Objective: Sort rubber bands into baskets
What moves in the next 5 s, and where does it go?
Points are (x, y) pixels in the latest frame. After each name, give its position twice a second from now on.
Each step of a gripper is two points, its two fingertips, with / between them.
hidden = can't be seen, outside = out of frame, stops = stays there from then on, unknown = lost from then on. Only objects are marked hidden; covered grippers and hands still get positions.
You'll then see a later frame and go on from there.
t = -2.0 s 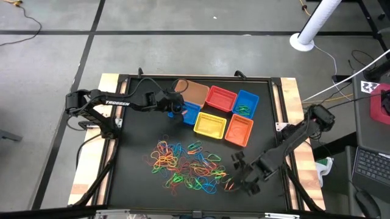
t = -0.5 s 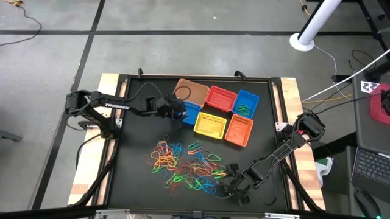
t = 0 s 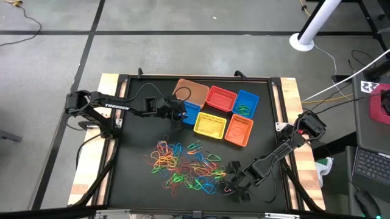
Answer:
orange rubber band: (228, 187) (227, 187) hidden hidden hidden (188, 114) (186, 113) (186, 113) (188, 114) stops
robot's left gripper: (187, 113)/(188, 117) (187, 113)/(188, 117) (187, 113)/(188, 117) (187, 113)/(188, 117) (188, 114)/(188, 119) (175, 116)/(175, 122) (167, 123)/(167, 129) (167, 124)/(168, 129) (169, 131)/(169, 136) (171, 139)/(172, 144) (172, 143)/(172, 148)
robot's right gripper: (232, 188)/(231, 182) (232, 186)/(232, 185) (229, 188)/(229, 187) (222, 178)/(221, 178) (209, 156)/(209, 156) (193, 120)/(193, 120) (189, 110)/(189, 110) (187, 112)/(186, 108) (193, 110)/(191, 104) (212, 112)/(210, 105) (231, 123)/(229, 117)

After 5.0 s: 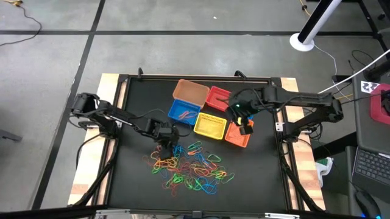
blue rubber band: (174, 148) (174, 148) hidden hidden (197, 96) hidden hidden hidden hidden hidden hidden
green rubber band: (228, 178) (228, 178) (228, 178) (228, 178) (228, 178) (228, 178) (228, 178) (227, 178) (228, 173) (233, 155) (241, 117)
robot's left gripper: (172, 143)/(172, 148) (171, 146)/(171, 149) (182, 144)/(182, 145) (193, 128)/(193, 128) (195, 96)/(195, 96) (192, 88)/(194, 91) (192, 90)/(194, 94) (194, 93)/(196, 98) (195, 96)/(197, 100) (195, 96)/(197, 100) (197, 100)/(199, 104)
robot's right gripper: (231, 123)/(229, 117) (236, 138)/(234, 131) (238, 153)/(237, 147) (237, 173)/(234, 167) (236, 174)/(234, 167) (234, 176)/(231, 170) (233, 179)/(231, 172) (232, 177)/(231, 173) (233, 176)/(233, 175) (238, 155)/(238, 155) (248, 115)/(248, 114)

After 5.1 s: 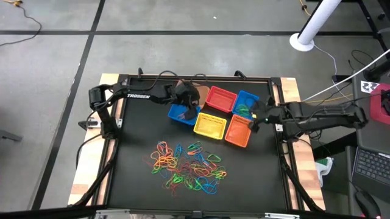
robot's left gripper: (198, 101)/(199, 106) (201, 106)/(202, 111) (205, 102)/(206, 107) (201, 88)/(202, 93) (199, 100)/(200, 105) (194, 131)/(194, 136) (191, 142)/(190, 147) (192, 143)/(192, 147) (194, 141)/(193, 146) (193, 144)/(192, 149) (193, 146)/(193, 146)
robot's right gripper: (249, 111)/(249, 111) (251, 106)/(251, 106) (248, 105)/(248, 105) (248, 107)/(250, 103) (248, 106)/(251, 101) (247, 109)/(250, 103) (246, 111)/(248, 106) stops

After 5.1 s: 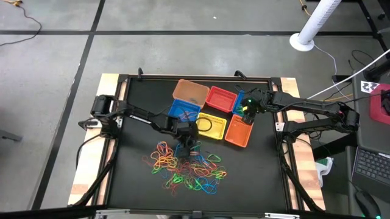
blue rubber band: (194, 149) hidden hidden (188, 94) stops
blue rubber band: (178, 150) (178, 150) (178, 150) (178, 150) (178, 150) (178, 150) (178, 150) (178, 150) (178, 151) (180, 149) (183, 144)
robot's left gripper: (193, 144)/(193, 145) (189, 123)/(189, 123) (180, 90)/(180, 90) (190, 83)/(190, 83) (189, 88)/(190, 89) (192, 90)/(194, 94) (192, 120)/(192, 125) (183, 140)/(182, 146) (182, 142)/(180, 147) (181, 144)/(180, 146) (181, 146)/(181, 146)
robot's right gripper: (244, 111)/(246, 105) (246, 106)/(248, 101) (237, 95)/(241, 90) (237, 97)/(242, 92) (234, 102)/(238, 97) (232, 108)/(235, 103) stops

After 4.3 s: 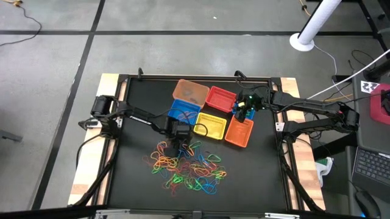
blue rubber band: (179, 151) (182, 146) (185, 140) hidden (191, 89) stops
robot's left gripper: (181, 141)/(180, 146) (180, 147)/(180, 147) (184, 138)/(184, 138) (193, 101)/(193, 101) (189, 78)/(189, 79) (187, 76)/(189, 80) (187, 104)/(189, 108) (191, 130)/(190, 135) (190, 141)/(189, 146) (188, 144)/(187, 149) (187, 147)/(187, 147)

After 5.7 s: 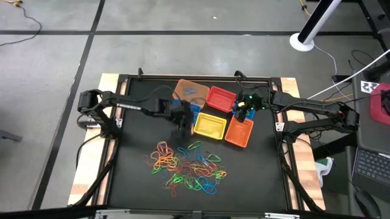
orange rubber band: (192, 129) (193, 111) hidden (187, 111) (187, 111) (187, 111) (187, 111) (187, 111) (187, 111) hidden hidden
thin brown rubber band: (185, 168) (185, 168) (185, 168) (185, 168) (185, 168) (185, 168) (185, 168) (189, 165) (200, 151) (211, 132) (214, 124)
robot's left gripper: (191, 124)/(191, 124) (189, 108)/(189, 110) (192, 128)/(191, 133) (189, 148)/(187, 153) (184, 162)/(182, 167) (181, 170)/(180, 175) (180, 169)/(180, 174) (187, 166)/(187, 167) (201, 146)/(201, 146) (213, 126)/(213, 126) (214, 117)/(214, 117)

